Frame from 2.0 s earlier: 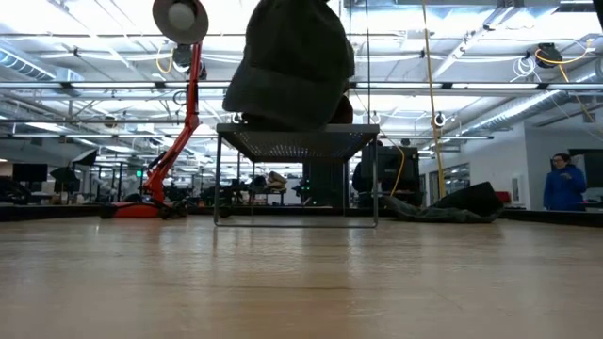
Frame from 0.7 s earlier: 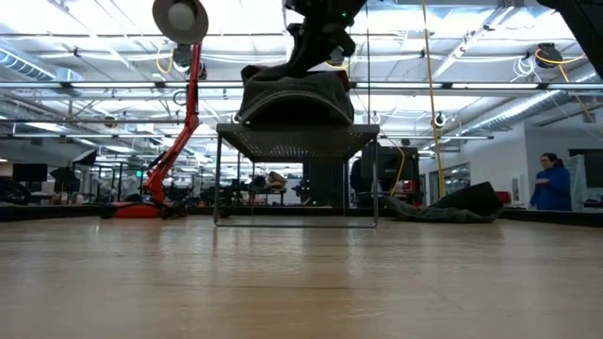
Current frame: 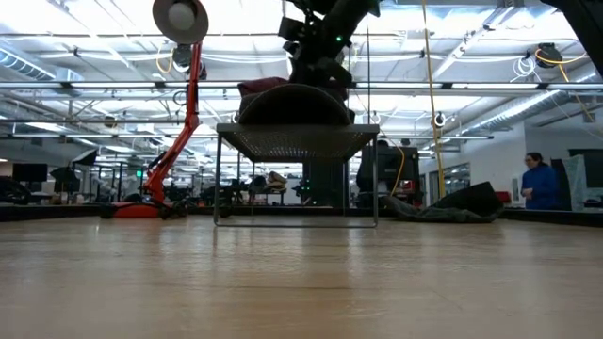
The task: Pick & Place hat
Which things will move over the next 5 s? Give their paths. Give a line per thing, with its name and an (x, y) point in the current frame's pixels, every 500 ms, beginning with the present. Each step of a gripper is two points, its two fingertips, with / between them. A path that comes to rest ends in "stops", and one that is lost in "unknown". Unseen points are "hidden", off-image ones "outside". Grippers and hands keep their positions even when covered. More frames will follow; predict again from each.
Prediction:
robot's right gripper: (293, 100)/(291, 98) (300, 88)/(295, 84) (325, 51)/(333, 57) (386, 35)/(405, 45) (428, 45)/(449, 50) (437, 93)/(458, 92) (441, 106)/(461, 105) (449, 156)/(469, 154) (450, 183)/(471, 183) (449, 186)/(466, 187) (453, 185)/(454, 185)

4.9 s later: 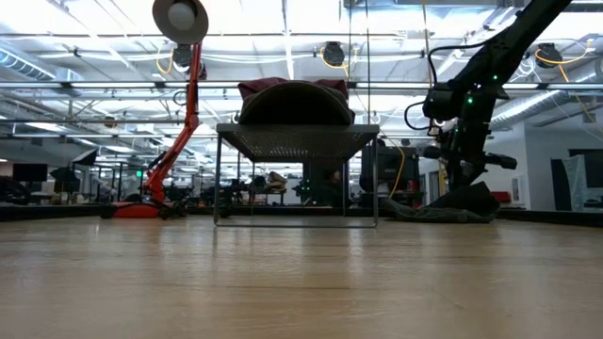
dark gray-green baseball cap: (449, 205) (461, 188) (451, 116) (407, 28) hidden hidden hidden hidden hidden hidden hidden
robot's right gripper: (453, 186)/(456, 187) (458, 153)/(459, 153) (458, 83)/(458, 83) outside outside outside outside outside outside outside outside

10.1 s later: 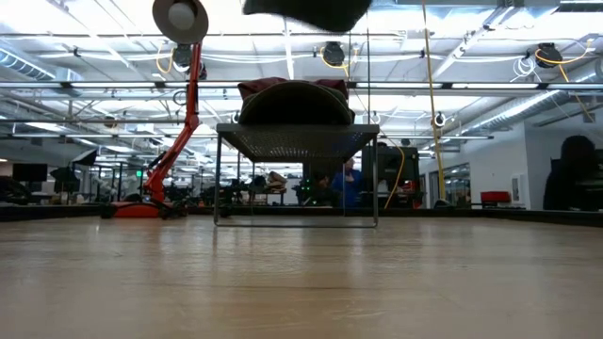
dark gray-green baseball cap: (313, 4) (304, 10) (296, 17) (294, 37) (294, 57) (296, 89) (297, 95) stops
robot's right gripper: outside outside outside outside (291, 16)/(290, 16) (291, 65)/(291, 64) (292, 96)/(291, 94) (295, 69)/(292, 63) (307, 48)/(301, 51) outside/(295, 16) (302, 50)/(292, 68)

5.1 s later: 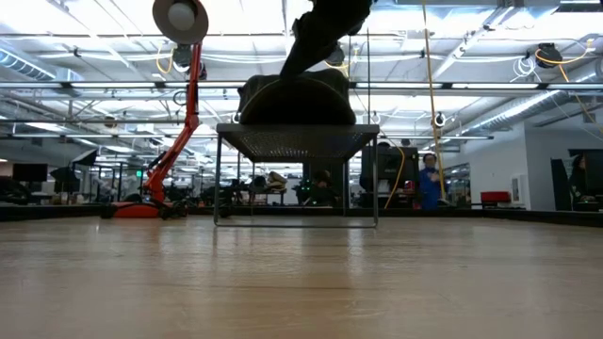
robot's left gripper: outside outside outside outside outside outside/(68, 25) outside/(22, 86) outside outside outside (35, 65)/(36, 65)
robot's right gripper: (301, 54)/(292, 71) (303, 62)/(291, 75) outside outside outside outside outside outside outside outside outside

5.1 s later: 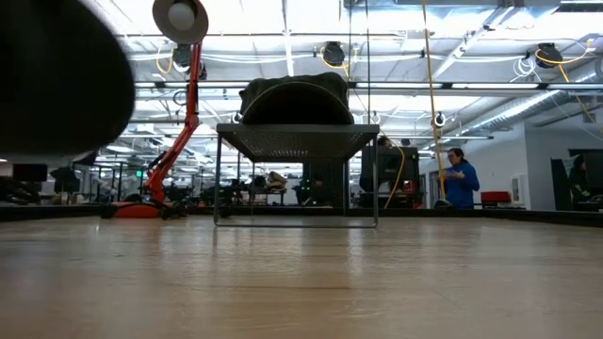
dark baseball cap: (45, 83) (151, 13) hidden hidden hidden hidden hidden hidden hidden hidden (471, 6)
robot's left gripper: (72, 29)/(73, 28) outside outside outside outside outside outside outside outside outside outside

